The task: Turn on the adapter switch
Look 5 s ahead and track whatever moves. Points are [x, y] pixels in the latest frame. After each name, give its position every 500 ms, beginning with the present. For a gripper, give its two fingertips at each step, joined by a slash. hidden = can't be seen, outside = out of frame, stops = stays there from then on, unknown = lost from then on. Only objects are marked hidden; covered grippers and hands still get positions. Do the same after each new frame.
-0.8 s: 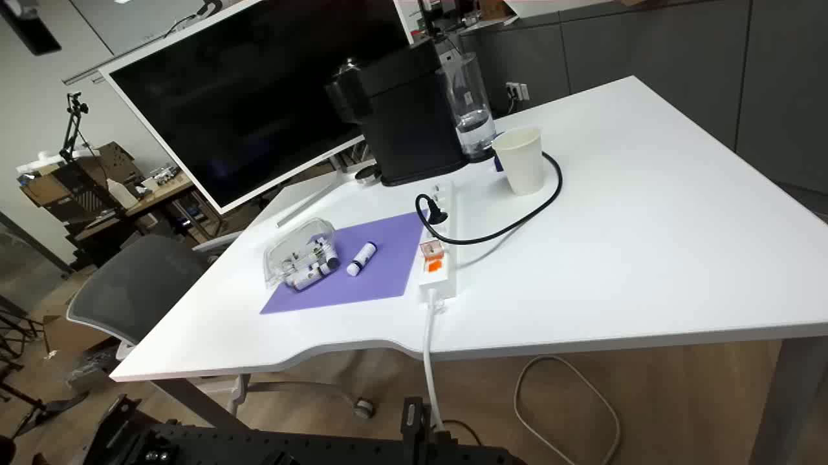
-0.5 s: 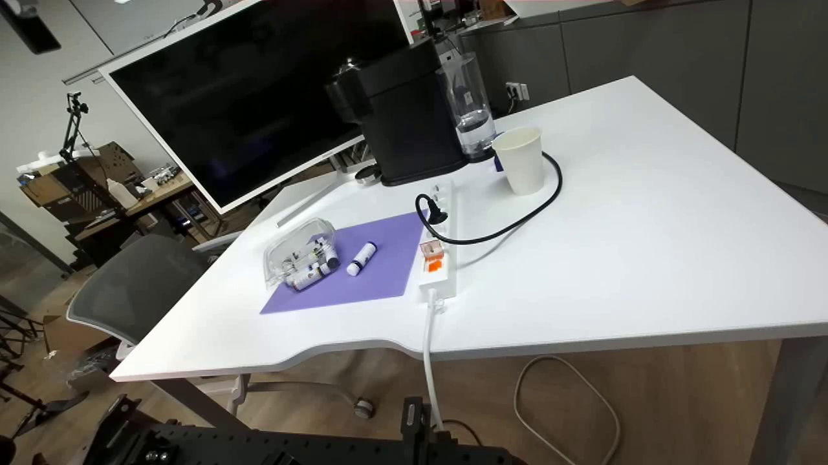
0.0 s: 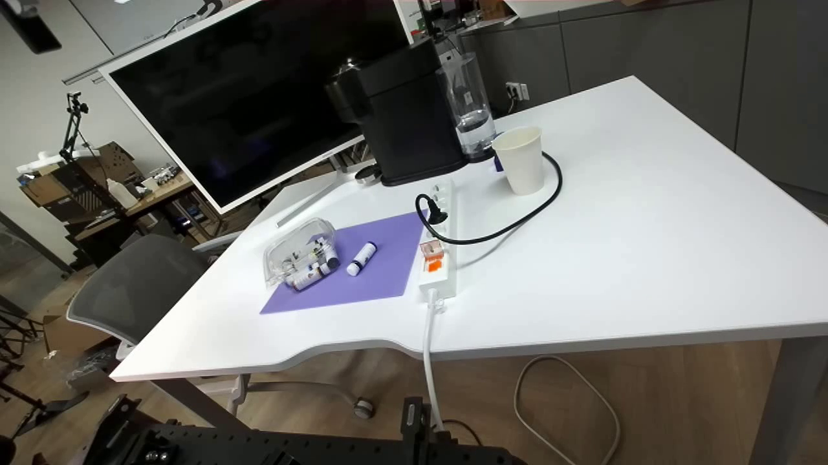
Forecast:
black robot gripper: [0, 67]/[45, 50] [89, 91]/[151, 70] [173, 115]/[250, 91] [232, 143]/[313, 114] [287, 172]/[366, 141] [335, 202]/[396, 183] [397, 232]/[427, 226] [420, 244]/[427, 241] [424, 248]/[432, 245] [424, 255]/[432, 253] [424, 257]/[432, 254]

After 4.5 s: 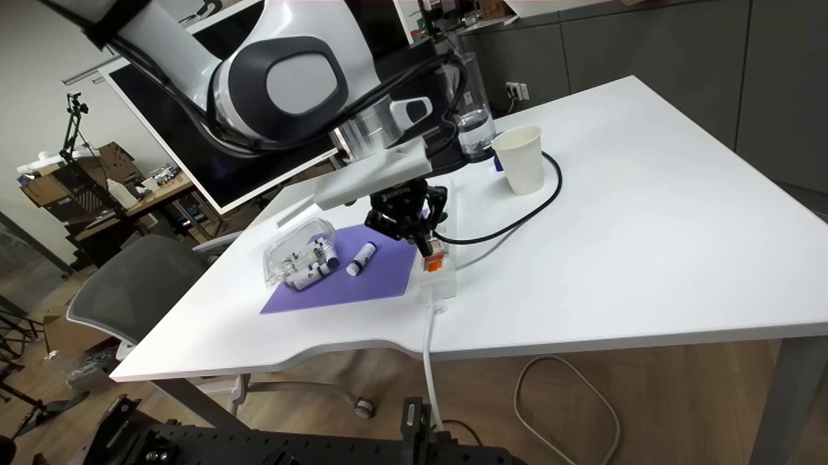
black robot gripper: [424, 256]/[432, 253] [424, 257]/[432, 254] [423, 258]/[431, 255] [423, 259]/[430, 257] [418, 269]/[425, 268] [424, 271]/[431, 269] [424, 271]/[432, 269] [426, 273]/[434, 271] [429, 275]/[436, 274] [430, 275]/[437, 275] [410, 249]/[421, 249]

